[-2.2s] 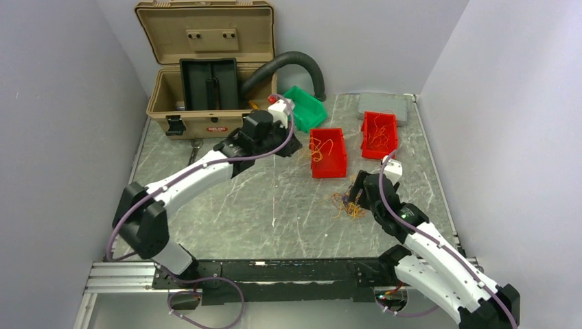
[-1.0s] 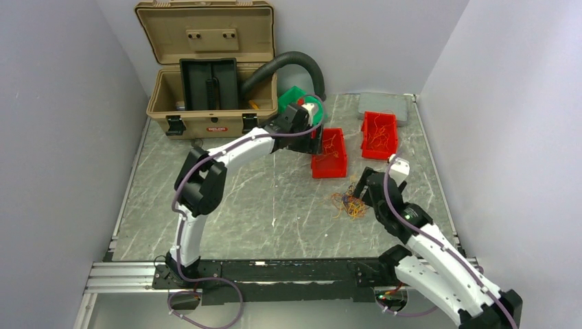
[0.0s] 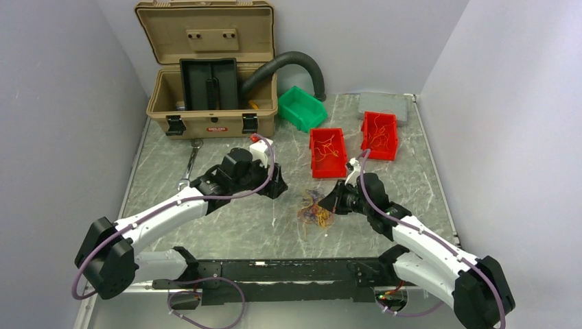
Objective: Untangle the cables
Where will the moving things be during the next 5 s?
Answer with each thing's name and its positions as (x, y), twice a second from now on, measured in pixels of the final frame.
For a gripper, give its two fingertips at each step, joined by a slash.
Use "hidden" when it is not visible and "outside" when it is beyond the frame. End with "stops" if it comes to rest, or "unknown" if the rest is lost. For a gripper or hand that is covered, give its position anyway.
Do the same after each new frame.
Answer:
yellow cable: (316, 213) (316, 212) (316, 211) (306, 202) (297, 195) (288, 192) (279, 189) (277, 182) (259, 170) (234, 161) (213, 159)
yellow cable: (321, 216) (321, 216) (320, 216) (319, 212) (316, 207) (303, 203) (291, 199) (289, 200) (302, 199) (329, 200) (349, 211)
orange cable: (312, 214) (312, 215) (312, 216) (312, 211) (310, 206) (299, 202) (289, 199) (287, 198) (297, 193) (311, 190) (335, 213)
purple cable: (315, 205) (315, 206) (316, 206) (315, 203) (311, 199) (300, 198) (289, 196) (290, 197) (306, 198) (331, 201) (351, 217)
purple cable: (316, 207) (316, 208) (317, 208) (319, 205) (318, 203) (306, 202) (294, 202) (294, 202) (307, 203) (330, 204) (352, 218)
robot's left gripper: (270, 178)/(287, 187) (276, 181)/(292, 189) (293, 181)/(306, 187) (305, 194)/(305, 194) (256, 172)/(256, 172) (236, 168)/(236, 168) (254, 164)/(254, 164) (259, 160)/(259, 160) (230, 145)/(230, 145) (208, 149)/(208, 149) (195, 150)/(195, 150)
robot's right gripper: (319, 203)/(320, 203) (325, 209)/(325, 209) (326, 211)/(326, 211) (328, 210)/(328, 210) (362, 207)/(362, 207) (352, 194)/(364, 200) (301, 193)/(319, 186) (271, 193)/(282, 181) (297, 181)/(298, 181) (343, 189)/(344, 189) (370, 201)/(371, 201)

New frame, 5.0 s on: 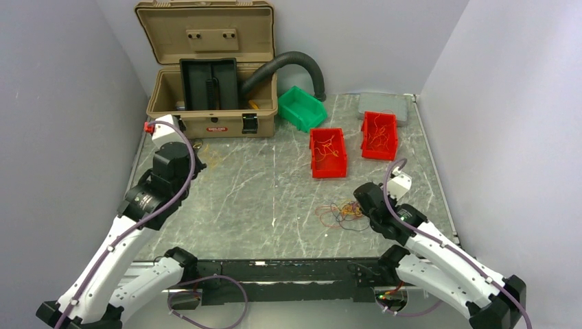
yellow cable: (211, 159) (263, 153) (305, 146) (331, 145) (329, 154) (324, 154) stops
yellow cable: (349, 211) (348, 209) (349, 210) (352, 212) (353, 213) (353, 213) (353, 213) (349, 214) (337, 220) (330, 222) (325, 225)
orange cable: (335, 214) (333, 211) (333, 211) (336, 212) (336, 213) (336, 213) (336, 213) (335, 214) (329, 219) (320, 227) (314, 234)
purple cable: (351, 217) (350, 216) (353, 218) (357, 224) (357, 224) (357, 224) (357, 224) (356, 225) (351, 227) (343, 226) (337, 225)
purple cable: (352, 218) (351, 217) (355, 220) (359, 226) (359, 227) (359, 227) (359, 227) (358, 228) (354, 230) (346, 228) (340, 227)
robot's left gripper: (195, 150)/(195, 150) (251, 143)/(251, 143) (307, 132)/(307, 132) (327, 121)/(327, 121) (321, 142)/(321, 142) (303, 140)/(324, 147) (272, 133)/(295, 141) (268, 167)/(287, 179) (265, 166)/(284, 178) (278, 185)/(294, 196) (306, 203)/(318, 213)
robot's right gripper: (370, 201)/(371, 201) (355, 195)/(358, 197) (346, 191)/(368, 197) (358, 185)/(380, 192) (358, 185)/(381, 192) (347, 188)/(371, 194) (336, 183)/(360, 187) (353, 196)/(374, 204) (311, 206)/(327, 207) (315, 190)/(334, 191) (338, 211)/(356, 215)

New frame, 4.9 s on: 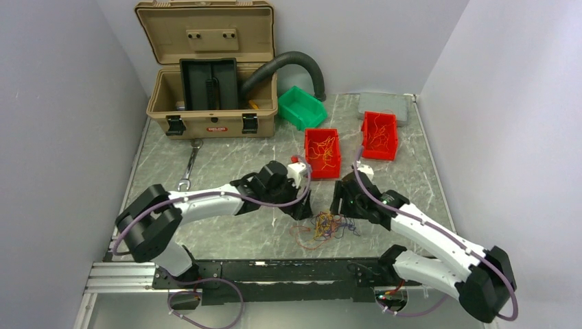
yellow cable: (325, 224) (325, 226) (326, 226) (293, 202) (269, 192) (259, 195) (259, 195) (257, 194) (259, 192) (264, 190) (277, 195)
orange cable: (314, 234) (313, 234) (314, 234) (294, 213) (278, 204) (267, 206) (267, 206) (267, 206) (276, 202) (286, 199) (291, 203)
purple cable: (337, 225) (334, 225) (335, 225) (317, 211) (300, 204) (286, 205) (283, 204) (285, 204) (295, 200) (303, 197) (292, 196)
purple cable: (341, 227) (336, 226) (338, 226) (325, 213) (309, 208) (294, 210) (290, 209) (292, 209) (305, 203) (317, 197) (311, 194)
robot's left gripper: (299, 204)/(312, 215) (314, 210)/(326, 219) (325, 217)/(325, 217) (287, 186)/(287, 186) (242, 182)/(242, 182) (241, 186)/(241, 186) (244, 188)/(244, 188) (241, 185)/(241, 185) (225, 182)/(225, 182) (220, 184)/(220, 184) (232, 181)/(243, 183)
robot's right gripper: (332, 207)/(350, 210) (347, 221)/(362, 228) (356, 224)/(357, 224) (363, 211)/(363, 211) (358, 210)/(359, 211) (325, 208)/(344, 211) (303, 216)/(318, 214) (309, 215)/(309, 215) (356, 196)/(357, 197) (373, 196)/(374, 197) (349, 175)/(349, 175)

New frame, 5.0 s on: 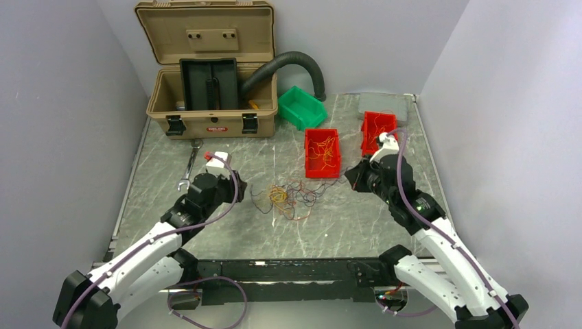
yellow cable: (278, 195) (281, 196) (285, 199) (285, 198) (288, 195) (295, 190) (293, 189) (271, 191) stops
orange cable: (292, 204) (293, 204) (297, 205) (298, 205) (300, 204) (303, 191) (288, 193) (266, 191) stops
purple cable: (291, 195) (287, 195) (289, 195) (291, 197) (293, 195) (305, 185) (287, 188) (271, 191) stops
purple cable: (310, 194) (306, 192) (308, 192) (308, 194) (312, 190) (324, 171) (333, 171) (321, 183) (316, 192) (311, 200) (311, 200)
robot's left gripper: (233, 181)/(246, 183) (268, 169)/(287, 181) (291, 178)/(307, 188) (302, 178)/(317, 194) (300, 170)/(318, 182) (293, 181)/(310, 188) (256, 190)/(256, 190) (230, 184)/(230, 184) (233, 186)/(233, 186) (245, 187)/(245, 187) (245, 185)/(245, 185)
robot's right gripper: (347, 172)/(347, 172) (339, 164)/(339, 164) (340, 163)/(341, 163) (339, 164)/(339, 164) (337, 164)/(337, 164) (350, 148)/(350, 147) (394, 143)/(394, 143) (370, 170)/(370, 170) (349, 192)/(362, 197) (339, 190)/(364, 198) (330, 189)/(351, 201)

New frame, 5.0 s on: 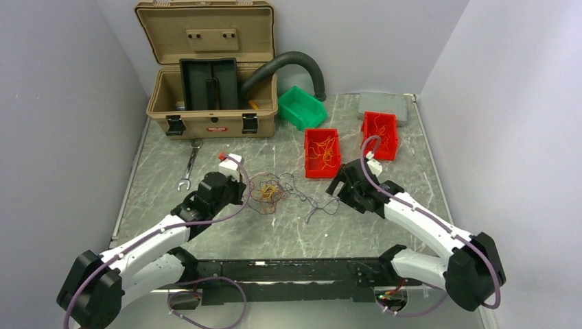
purple cable: (271, 192) (271, 192) (271, 192) (268, 194) (265, 196) (260, 202) (256, 207) (254, 209) (254, 209) (251, 201) (246, 186)
purple cable: (311, 200) (311, 200) (306, 198) (323, 192) (332, 189) (325, 194) (318, 199) (312, 200) hidden hidden hidden
robot's left gripper: (245, 185)/(245, 185) (245, 184)/(245, 184) (243, 183)/(243, 183) (214, 181)/(214, 181) (200, 185)/(200, 185) (226, 177)/(226, 177) (211, 180)/(225, 178) (211, 182)/(227, 179) (195, 178)/(213, 175) (172, 180)/(195, 174) (172, 181)/(198, 174)
robot's right gripper: (329, 189)/(350, 202) (325, 193)/(345, 204) (334, 199)/(334, 199) (398, 180)/(398, 180) (398, 178)/(398, 178) (345, 179)/(364, 188) (279, 193)/(295, 190) (256, 211)/(272, 210) (235, 217)/(247, 204) (234, 227)/(239, 218) (226, 198)/(226, 198)

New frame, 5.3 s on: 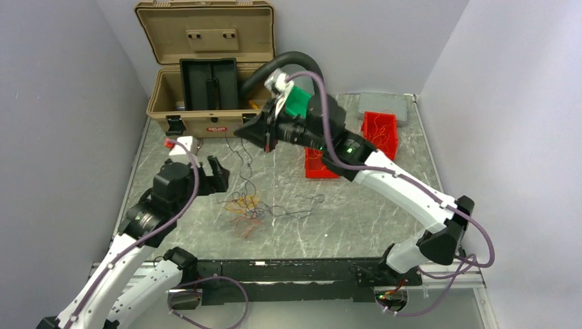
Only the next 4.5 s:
yellow cable: (246, 204) (257, 185) (261, 184) (261, 183) (260, 179) stops
orange cable: (245, 221) (246, 212) (252, 201) (256, 193) (257, 190) stops
purple cable: (243, 177) (258, 153) (268, 139) (300, 88) (339, 73) (327, 77) (318, 71) (313, 65) (308, 61) (304, 59)
robot's left gripper: (201, 172)/(228, 171) (233, 160)/(254, 166) (255, 157)/(273, 164) (258, 166)/(269, 167) (237, 180)/(245, 179) (226, 179)/(240, 177) (220, 179)/(239, 177) (216, 179)/(240, 178) stops
robot's right gripper: (235, 131)/(235, 131) (252, 106)/(252, 106) (256, 96)/(257, 96) (297, 63)/(297, 63) (347, 41)/(347, 41) (335, 47)/(335, 47) (318, 41)/(319, 41) (319, 30)/(319, 30) (309, 46)/(310, 46) (309, 27)/(310, 27)

